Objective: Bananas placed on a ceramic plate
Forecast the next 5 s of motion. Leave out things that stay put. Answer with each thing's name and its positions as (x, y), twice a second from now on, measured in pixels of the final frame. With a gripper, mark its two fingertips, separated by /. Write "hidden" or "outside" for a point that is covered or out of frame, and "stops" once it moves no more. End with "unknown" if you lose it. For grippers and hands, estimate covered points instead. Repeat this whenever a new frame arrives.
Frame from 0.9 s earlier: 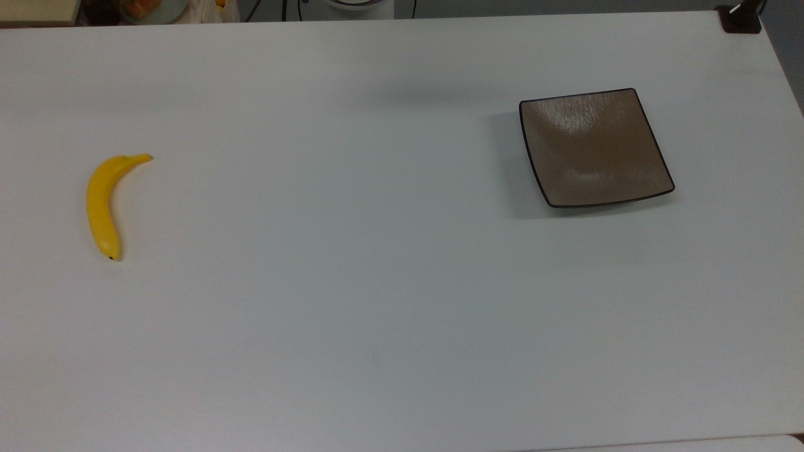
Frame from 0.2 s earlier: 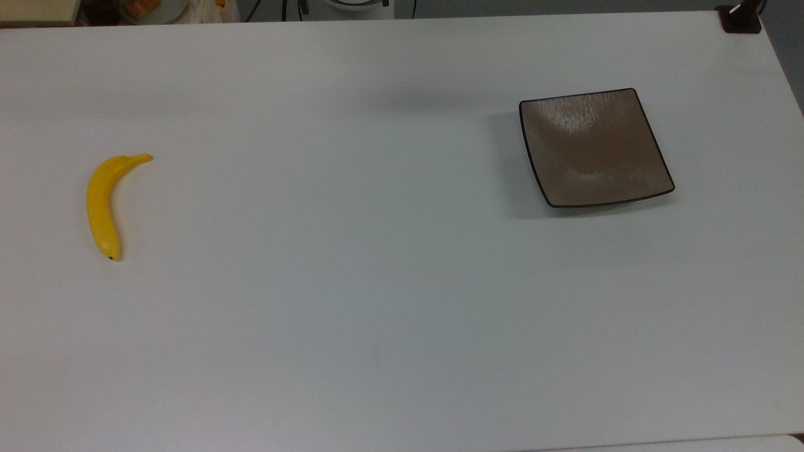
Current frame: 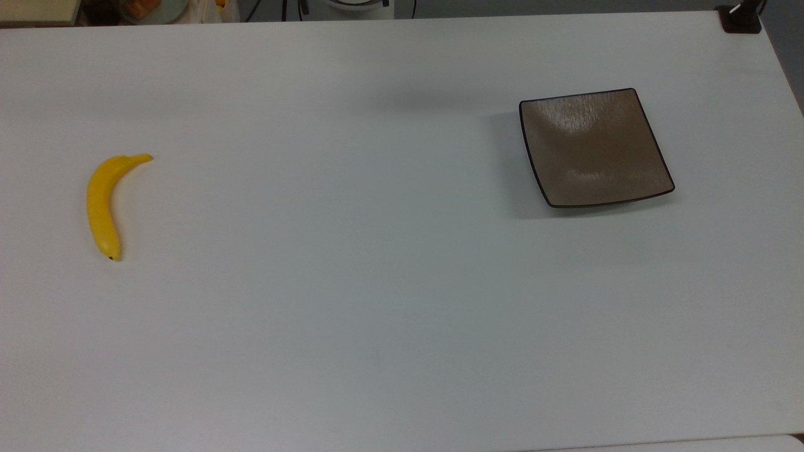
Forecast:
yellow banana: (107, 201) (107, 201) (107, 201) (107, 201) (107, 201) (107, 201) (107, 201) (107, 201) (103, 199) (114, 172) (192, 89)
gripper: (308, 9)/(380, 2) (295, 8)/(368, 3) (203, 0)/(277, 4) (113, 59)/(183, 65) (52, 106)/(117, 111) (52, 158)/(111, 164) (59, 181)/(115, 188) (66, 183)/(115, 188) (80, 186)/(99, 188) (87, 162)/(108, 163) (158, 88)/(180, 85)

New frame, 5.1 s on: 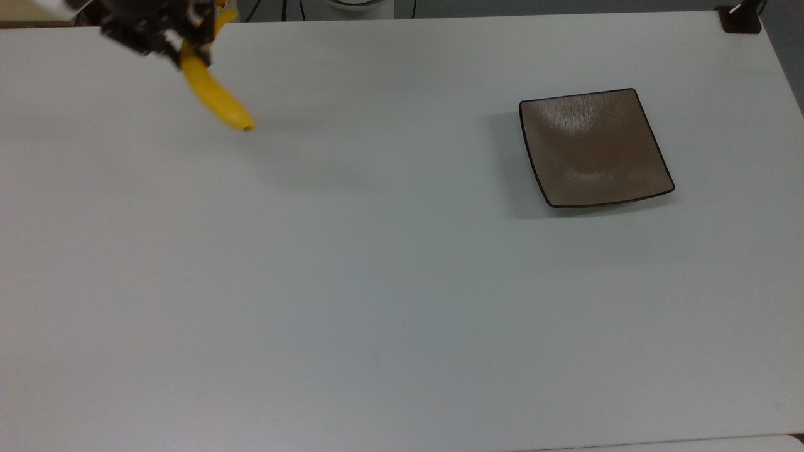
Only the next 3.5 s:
yellow banana: (210, 70) (388, 45) (507, 65) (563, 110) (575, 135) (573, 143) stops
gripper: (183, 66)/(205, 62) (364, 20)/(388, 18) (489, 45)/(510, 47) (544, 89)/(564, 92) (559, 117)/(578, 121) (551, 119)/(588, 126) (519, 79)/(578, 90) outside

